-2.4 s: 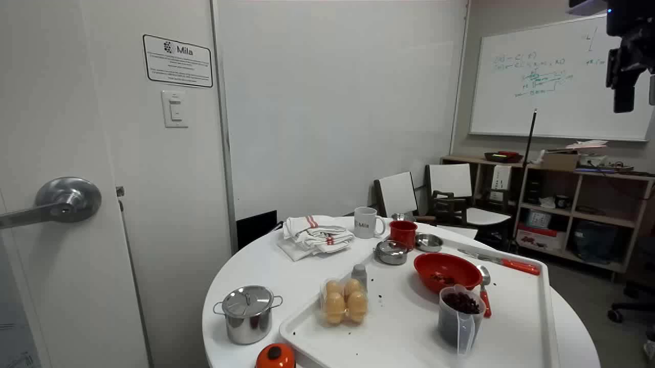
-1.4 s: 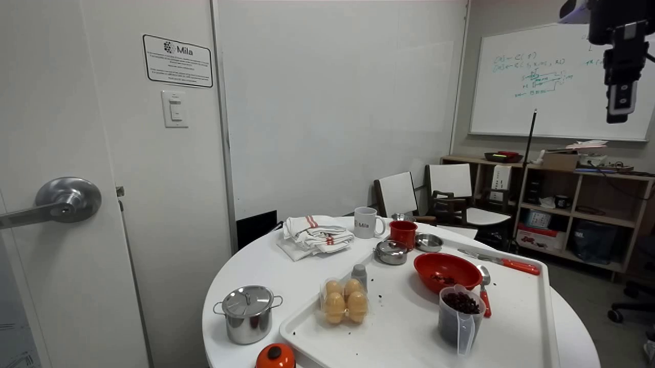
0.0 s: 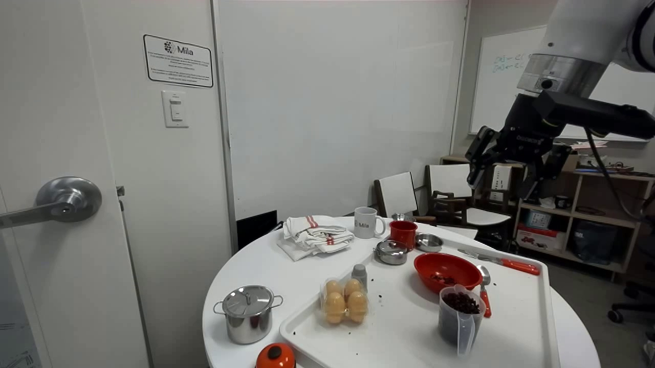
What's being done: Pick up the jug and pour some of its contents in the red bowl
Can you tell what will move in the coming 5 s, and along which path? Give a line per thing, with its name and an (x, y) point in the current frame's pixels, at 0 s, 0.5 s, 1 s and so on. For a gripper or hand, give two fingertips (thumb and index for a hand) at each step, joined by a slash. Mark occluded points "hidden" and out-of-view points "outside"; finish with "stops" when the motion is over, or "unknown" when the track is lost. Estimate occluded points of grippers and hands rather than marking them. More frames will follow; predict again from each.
clear plastic jug with dark contents: (461, 318) (461, 318) (461, 318) (461, 318) (461, 318) (461, 318) (461, 318) (461, 318) (461, 318) (459, 317) (448, 297)
gripper: (518, 198)/(472, 189) (520, 200)/(473, 191) (519, 232)/(471, 228) (505, 262)/(456, 262) (491, 287)/(441, 287) (480, 301)/(429, 298) (486, 307)/(435, 306) (498, 319)/(445, 321) (492, 331)/(456, 333) (478, 331)/(463, 331) (467, 310)/(452, 310)

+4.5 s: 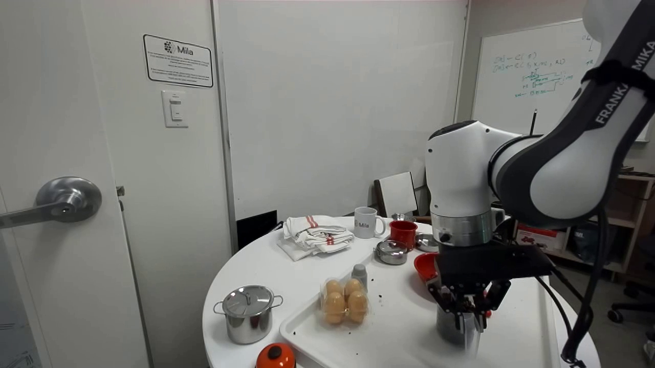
clear plastic jug with dark contents: (458, 317) (447, 295) (435, 254) (436, 236) (444, 247) (456, 258) (458, 261) (448, 242) (446, 229) (450, 222) (453, 219)
gripper: (478, 330)/(463, 331) (465, 306)/(450, 306) (450, 258)/(437, 258) (450, 235)/(436, 235) (459, 238)/(445, 238) (479, 245)/(465, 245) (480, 247)/(466, 247) (465, 228)/(451, 228) (460, 208)/(447, 207) (463, 199)/(450, 199) (466, 194)/(453, 194)

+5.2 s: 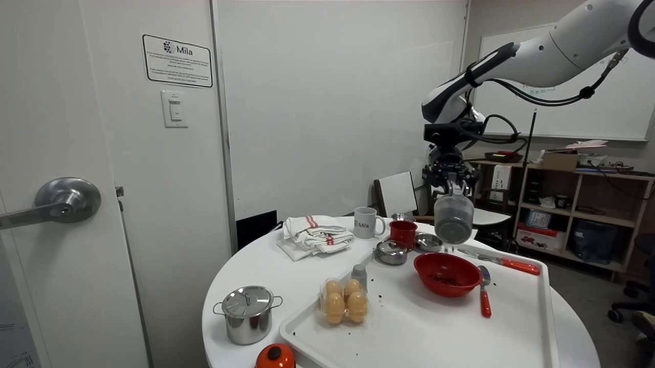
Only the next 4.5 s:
clear plastic jug with dark contents: (453, 218) (443, 225) (433, 232) (424, 250) (413, 266) (410, 277) (422, 290) (441, 303) stops
human hand: outside outside outside outside outside outside outside (642, 225)/(643, 235) (607, 225)/(609, 235) (609, 228)/(612, 236)
gripper: (467, 193)/(454, 193) (466, 191)/(453, 190) (449, 204)/(436, 204) (436, 231)/(423, 232) (426, 255)/(413, 257) (417, 274)/(404, 275) (446, 297)/(433, 298) (476, 311)/(448, 315) (494, 299)/(449, 307) (519, 252)/(488, 265)

